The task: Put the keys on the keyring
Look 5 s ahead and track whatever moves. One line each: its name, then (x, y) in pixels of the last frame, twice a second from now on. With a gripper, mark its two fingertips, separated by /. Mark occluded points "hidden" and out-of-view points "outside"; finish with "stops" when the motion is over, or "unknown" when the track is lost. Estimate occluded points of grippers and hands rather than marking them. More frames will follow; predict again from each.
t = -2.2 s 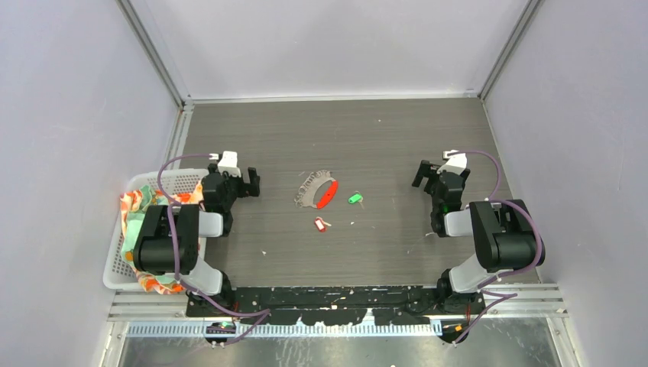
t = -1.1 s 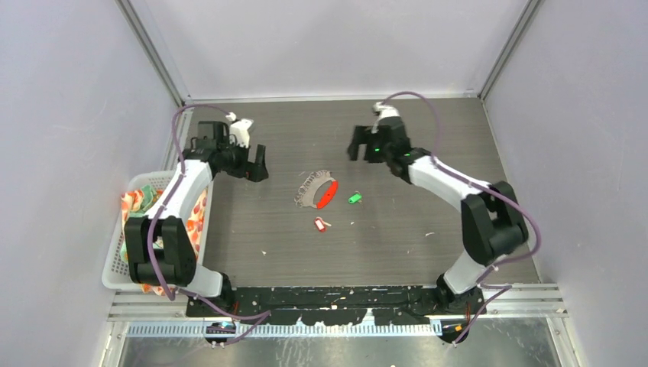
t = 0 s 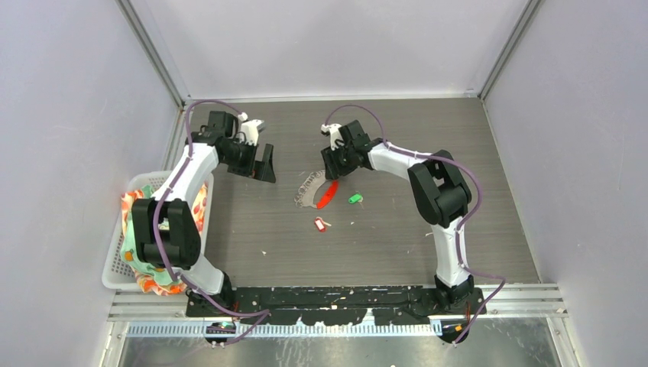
metal keyring holder with red handle: (317, 190) (317, 190) (308, 186) (296, 189) (280, 224) (278, 235) (285, 233) (281, 240) (278, 241) (279, 243) (284, 249)
robot's left gripper: (252, 175)/(274, 180) (250, 175)/(273, 180) (259, 174)/(278, 182) (270, 164)/(278, 181) (271, 192)/(272, 204) (273, 208)/(273, 221) (277, 220)/(275, 233) (273, 218)/(273, 228) (276, 219)/(276, 221) (281, 213)/(281, 214) (283, 220)/(283, 221)
robot's right gripper: (327, 178)/(336, 172) (329, 176)/(331, 175) (324, 174)/(324, 174) (304, 172)/(304, 172) (289, 203)/(289, 203) (283, 221)/(283, 221) (281, 219)/(281, 219) (280, 222)/(280, 222) (280, 222)/(280, 222) (286, 224)/(287, 211) (307, 219)/(311, 195)

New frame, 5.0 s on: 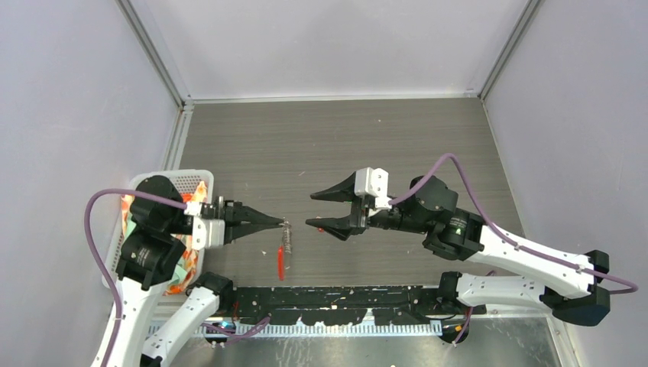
metal keyring holder with red handle: (285, 249) (287, 245) (290, 240) (291, 242) (287, 237) (287, 239) (287, 235) (289, 232) (291, 235) (290, 239) (291, 242)
robot's left gripper: (283, 222)/(283, 223) (283, 227)/(283, 228) (289, 205)/(289, 206) (287, 217)/(287, 218) (283, 213)/(283, 214) (284, 214)/(284, 215) (283, 214)/(283, 215) (280, 209)/(281, 224) (281, 213)/(282, 223) (282, 215)/(282, 228) (283, 203)/(285, 222)
robot's right gripper: (306, 219)/(310, 196) (303, 225)/(303, 212) (297, 223)/(298, 212) (304, 220)/(305, 203) (296, 217)/(296, 205) (288, 217)/(288, 209) (284, 214)/(284, 214) stops

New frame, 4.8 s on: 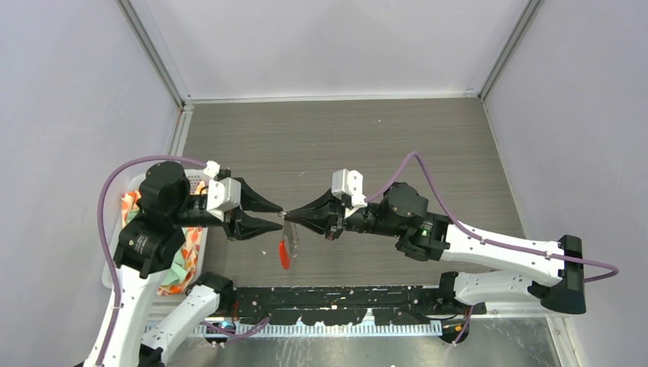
metal keyring holder with red handle: (289, 242) (295, 241) (285, 241) (289, 247) (290, 240) (288, 235) (284, 247) (284, 253) (283, 259) (285, 252) (283, 244)
robot's left gripper: (283, 210)/(283, 224) (284, 211)/(284, 217) (281, 205)/(282, 221) (277, 208)/(279, 219) (279, 213)/(279, 218) (281, 218)/(281, 219) (276, 233)/(276, 234) (276, 235)/(276, 236) (276, 241)/(276, 242) (278, 233)/(278, 233) (280, 227)/(280, 228)
robot's right gripper: (285, 214)/(285, 214) (285, 214)/(285, 214) (283, 214)/(283, 214) (283, 215)/(283, 215) (282, 215)/(282, 215) (283, 217)/(283, 217) (310, 221)/(314, 196) (314, 221)/(318, 199) (314, 221)/(318, 202) (312, 224)/(314, 206) (297, 221)/(299, 204)

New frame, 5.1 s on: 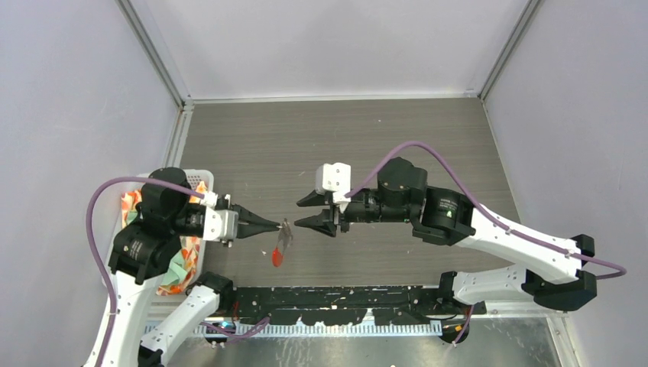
robot's left gripper: (280, 226)/(280, 227) (281, 224)/(281, 224) (282, 223)/(282, 224) (281, 222)/(281, 223) (278, 217)/(279, 230) (281, 216)/(281, 225) (283, 218)/(283, 222) (282, 222)/(282, 225) (282, 223)/(282, 224) (276, 230)/(276, 231) (270, 240)/(270, 240)
robot's right gripper: (295, 222)/(297, 205) (292, 228)/(292, 214) (284, 223)/(284, 217) (281, 219)/(281, 219) (290, 219)/(290, 219) (288, 213)/(288, 213) (283, 216)/(283, 216) (282, 217)/(282, 217) (282, 217)/(282, 217) (300, 217)/(304, 189) (303, 225)/(306, 200)

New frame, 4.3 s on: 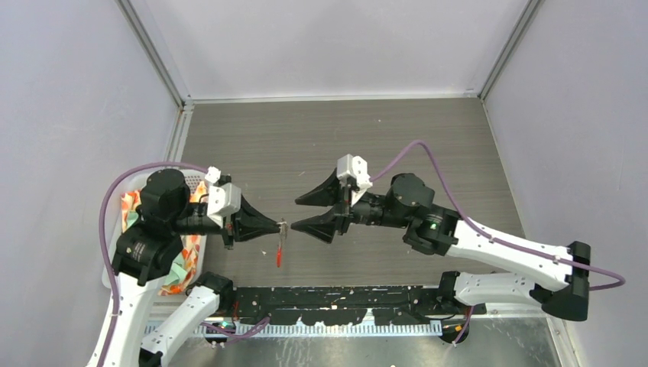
metal keyring holder with red handle: (280, 242) (280, 251) (280, 259) (284, 261) (286, 255) (287, 245) (289, 235) (287, 239) (285, 242) stops
robot's left gripper: (280, 226)/(280, 227) (272, 235)/(272, 236) (273, 237)/(273, 238) (278, 233)/(278, 234) (279, 236)/(279, 237) (283, 209)/(284, 209) (278, 217)/(278, 218) (276, 224)/(276, 225) stops
robot's right gripper: (292, 223)/(295, 200) (299, 218)/(303, 191) (308, 227)/(310, 202) (318, 225)/(322, 203) (320, 222)/(327, 207) (334, 228)/(341, 218) (326, 215)/(331, 204) (314, 229)/(323, 221) (313, 218)/(321, 214) (315, 216)/(320, 213) (315, 216)/(315, 216)

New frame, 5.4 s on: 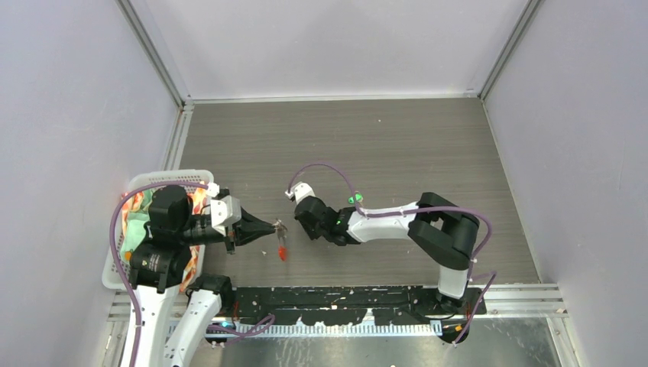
key with red tag: hidden (322, 227) (323, 228) hidden hidden hidden hidden hidden hidden hidden (324, 242)
robot's right gripper: (309, 224)/(309, 224) (307, 232)/(316, 223) (308, 212)/(333, 202) (300, 219)/(319, 215) (313, 226)/(324, 223) (313, 226)/(320, 224) (310, 222)/(316, 221) (313, 223)/(316, 222) (314, 222)/(314, 222) (323, 223)/(323, 223) (320, 230)/(320, 230)

